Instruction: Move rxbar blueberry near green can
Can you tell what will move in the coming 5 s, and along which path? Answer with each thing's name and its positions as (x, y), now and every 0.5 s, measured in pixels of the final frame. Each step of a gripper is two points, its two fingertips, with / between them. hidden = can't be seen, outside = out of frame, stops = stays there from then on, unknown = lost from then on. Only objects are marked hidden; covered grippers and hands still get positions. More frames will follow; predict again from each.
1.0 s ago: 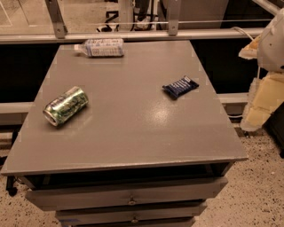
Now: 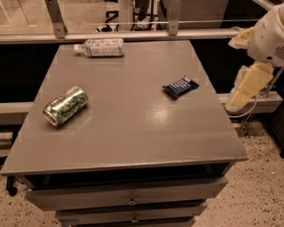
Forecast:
dark blue snack bar: (181, 87) (181, 87) (181, 87) (181, 87) (181, 86) (182, 84) (182, 85) (176, 87) (159, 97) (144, 97) (130, 98)
robot gripper with yellow fingers: (230, 109)/(230, 44) (215, 105)/(215, 50) (201, 102)/(199, 56) (189, 98)/(188, 62) (185, 94)/(185, 67) (182, 91)/(182, 73) (180, 89)/(180, 77) (176, 87)/(175, 79) (163, 86)/(161, 83) (148, 87)/(146, 84) (133, 88)/(130, 84)

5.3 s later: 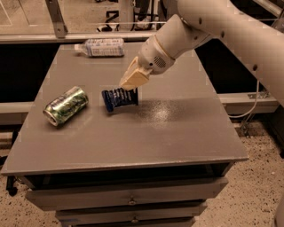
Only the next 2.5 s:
dark blue snack bar: (120, 99) (110, 97) (105, 96) (105, 99) (106, 102) (106, 102)
robot gripper with yellow fingers: (123, 88)/(120, 85) (112, 87)/(109, 83) (106, 86)/(104, 82) (103, 89)/(103, 79) (109, 99)/(111, 63) (144, 93)/(145, 51)

